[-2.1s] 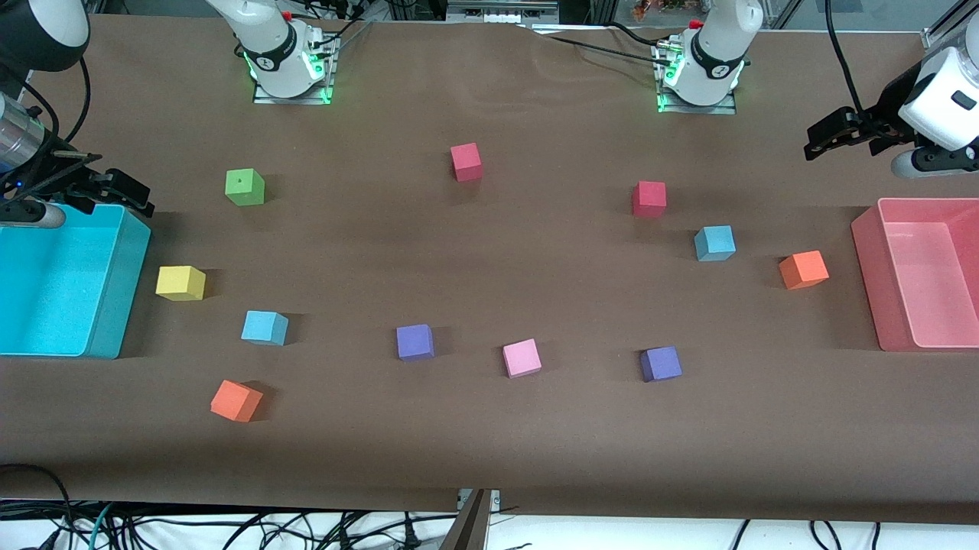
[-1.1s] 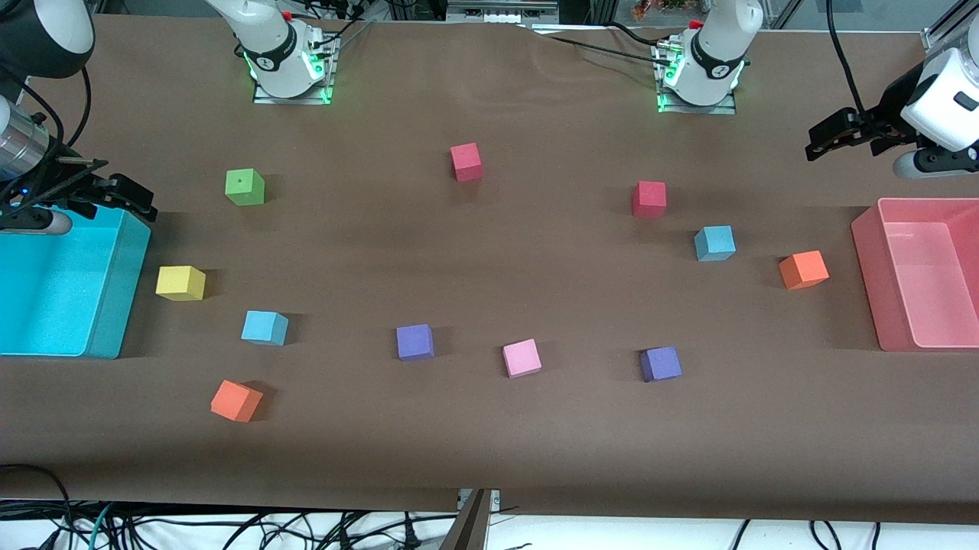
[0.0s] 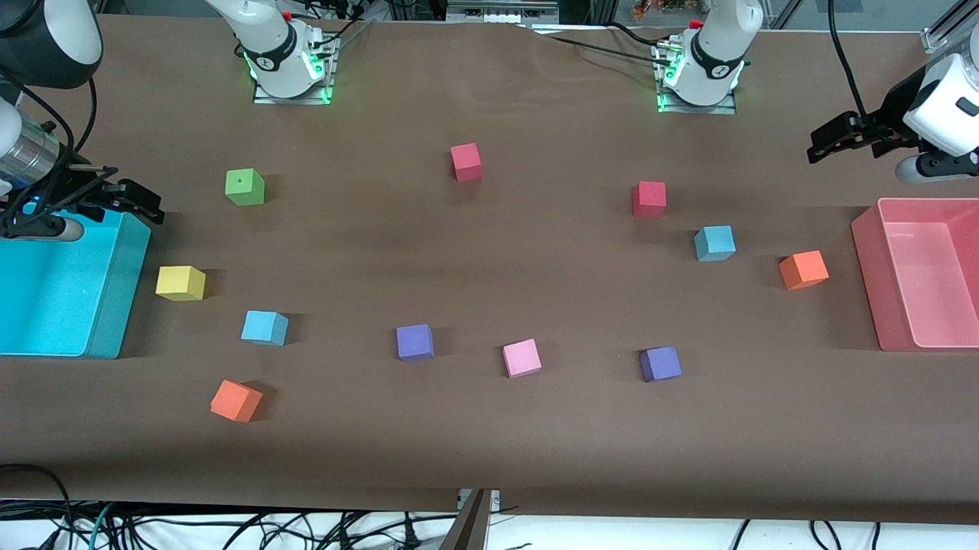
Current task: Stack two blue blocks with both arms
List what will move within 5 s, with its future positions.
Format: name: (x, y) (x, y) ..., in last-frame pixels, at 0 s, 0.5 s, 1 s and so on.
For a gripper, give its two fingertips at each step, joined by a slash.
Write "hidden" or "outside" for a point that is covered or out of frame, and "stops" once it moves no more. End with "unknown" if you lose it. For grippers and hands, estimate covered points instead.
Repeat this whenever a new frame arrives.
light blue block: (265, 327) (265, 327) (265, 327) (265, 327) (265, 327) (265, 327) (265, 327) (265, 327) (293, 320) (380, 301) (454, 289)
robot's right gripper: (105, 218)/(159, 220) (105, 218)/(159, 220) (110, 218)/(164, 218) (137, 238)/(187, 227) (164, 270)/(211, 263) (219, 310)/(261, 310) (234, 324)/(274, 325) (250, 330)/(276, 330) (261, 320)/(289, 321) (374, 290)/(401, 293) (463, 280)/(490, 283)

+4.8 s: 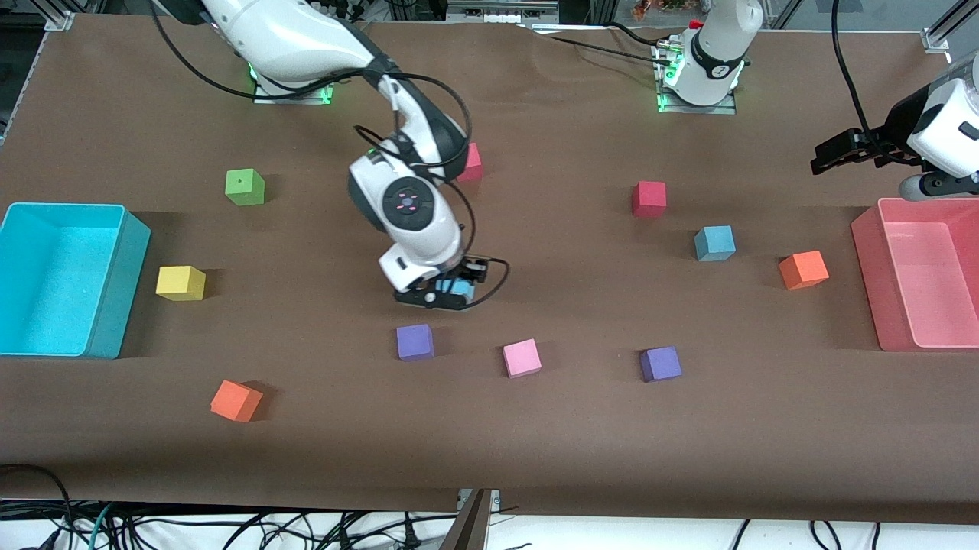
light blue block: (454, 289) hidden hidden (502, 284) (502, 284) (502, 284) (502, 284) (502, 284) (502, 284) (502, 284) hidden
light blue block: (714, 243) (714, 243) (714, 243) (714, 243) (714, 243) (714, 243) (714, 246) (714, 251) (651, 254) (580, 257) hidden
robot's left gripper: (815, 168)/(873, 161) (812, 172)/(869, 165) (794, 208)/(848, 201) (770, 231)/(820, 225) (739, 244)/(783, 238) (709, 252)/(748, 247) (700, 246)/(736, 241) (706, 251)/(731, 249) (647, 246)/(675, 249) (548, 253)/(575, 255) (495, 263)/(520, 262)
robot's right gripper: (445, 278)/(472, 282) (484, 282)/(510, 285) (483, 285)/(522, 287) (480, 285)/(523, 282) (441, 265)/(484, 253) (431, 256)/(470, 234) (431, 270)/(460, 239) (440, 284)/(464, 251) (458, 286)/(481, 254) (469, 293)/(490, 260) (476, 296)/(497, 262)

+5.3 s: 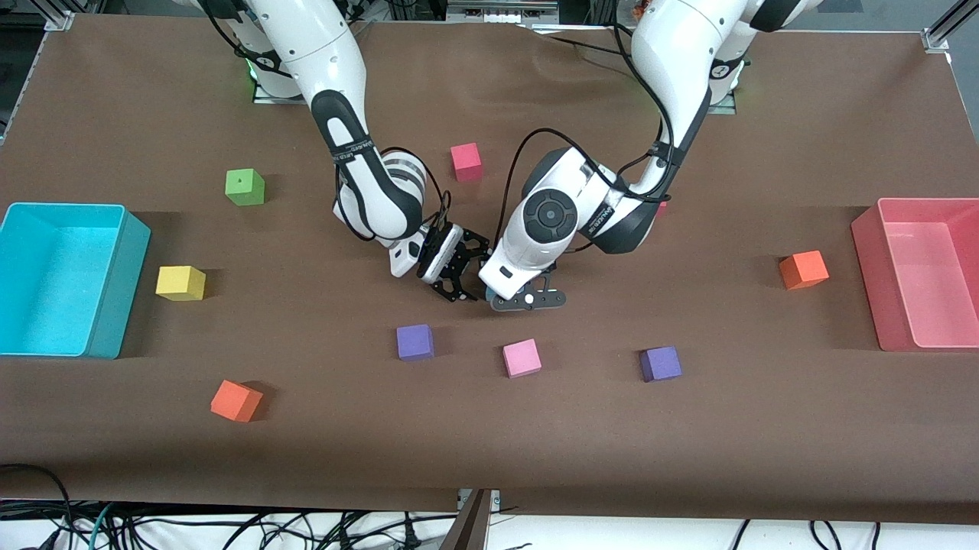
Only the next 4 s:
robot's left gripper: (495, 274)/(521, 273) (486, 273)/(511, 272) (482, 277)/(524, 274) (484, 273)/(528, 270) (582, 259)/(629, 248) (709, 205)/(765, 201) (767, 187)/(827, 186) stops
robot's right gripper: (478, 297)/(498, 263) (481, 298)/(501, 264) (480, 299)/(500, 265) (478, 299)/(498, 264) (464, 275)/(486, 243) (474, 251)/(495, 221) (444, 244)/(464, 217) (345, 237)/(375, 213) (206, 240)/(251, 223)

